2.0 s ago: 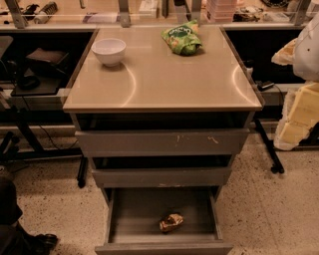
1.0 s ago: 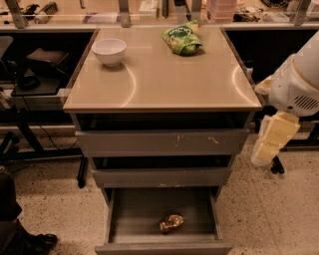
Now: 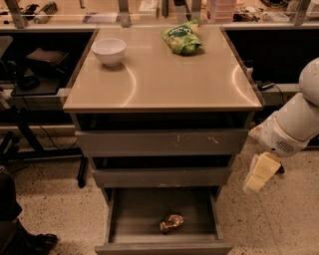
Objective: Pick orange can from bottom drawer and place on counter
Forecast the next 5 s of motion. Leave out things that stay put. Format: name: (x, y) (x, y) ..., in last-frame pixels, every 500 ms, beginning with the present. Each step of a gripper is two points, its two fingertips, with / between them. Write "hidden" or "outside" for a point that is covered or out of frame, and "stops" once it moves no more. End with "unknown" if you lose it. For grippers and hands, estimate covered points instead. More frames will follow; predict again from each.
robot gripper with yellow fingers: (248, 190)/(249, 133) (235, 198)/(237, 142) (197, 221)/(201, 168) (167, 231)/(176, 184) (154, 227)/(168, 185) (154, 224)/(170, 188) (156, 221)/(175, 192) (156, 220)/(177, 194) (159, 218)/(181, 203) (159, 211)/(182, 199) (157, 215)/(180, 203)

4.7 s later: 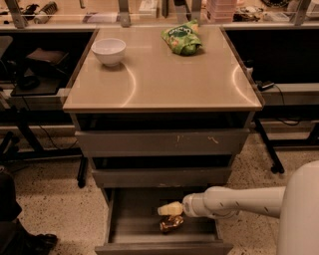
robot gripper with yellow fingers: (159, 211)/(182, 199) (156, 217)/(179, 205) (151, 217)/(173, 204) (151, 213)/(175, 203) (153, 212)/(178, 202) (155, 213)/(180, 201) (154, 212)/(179, 201) (153, 211)/(178, 201) (151, 214)/(175, 204) (149, 219)/(172, 207) (146, 221)/(170, 210)

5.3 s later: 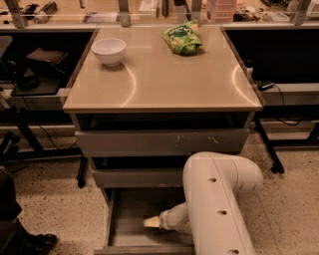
crumpled orange can: (169, 224) (166, 227) hidden (160, 230) (160, 231) (164, 229) (174, 221) (201, 208) (227, 195) (246, 183) (250, 170)
robot gripper with yellow fingers: (145, 223)/(168, 211) (143, 226)/(166, 213) (140, 228)/(161, 215) (143, 228)/(156, 218) (147, 227)/(155, 218) (153, 223)/(159, 215) (163, 215)/(170, 208) (191, 201)/(197, 194) (216, 187)/(223, 181) (234, 174)/(242, 168) (238, 161)/(246, 155)

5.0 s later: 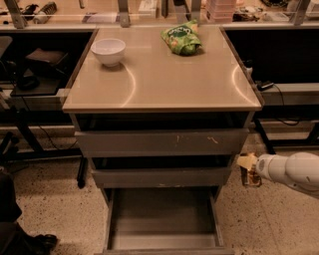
crumpled orange can: (250, 170) (253, 163) (270, 145) (293, 121) (317, 98) (298, 88) (272, 57) (239, 38) (216, 45) (202, 56) (201, 59)
robot gripper with yellow fingers: (238, 161)/(246, 155) (239, 154)/(248, 149) (255, 135)/(263, 129) (278, 109)/(286, 103) (301, 83)/(309, 78) (280, 75)/(288, 69) (254, 45)/(262, 41) (224, 26)/(232, 23) (202, 34)/(210, 31) (190, 46)/(197, 41) (188, 49)/(196, 44)

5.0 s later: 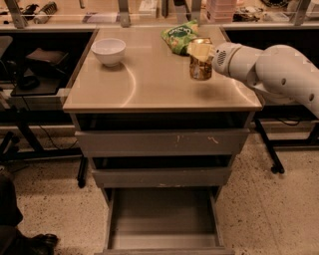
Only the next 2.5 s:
crumpled orange can: (201, 59) (186, 72) (181, 76) (184, 75) (189, 71) (184, 61)
robot gripper with yellow fingers: (188, 49)/(196, 44) (174, 64)/(182, 58) (169, 70)/(177, 63) (171, 71)/(182, 63) (175, 74)/(194, 62) (159, 72)/(199, 63)

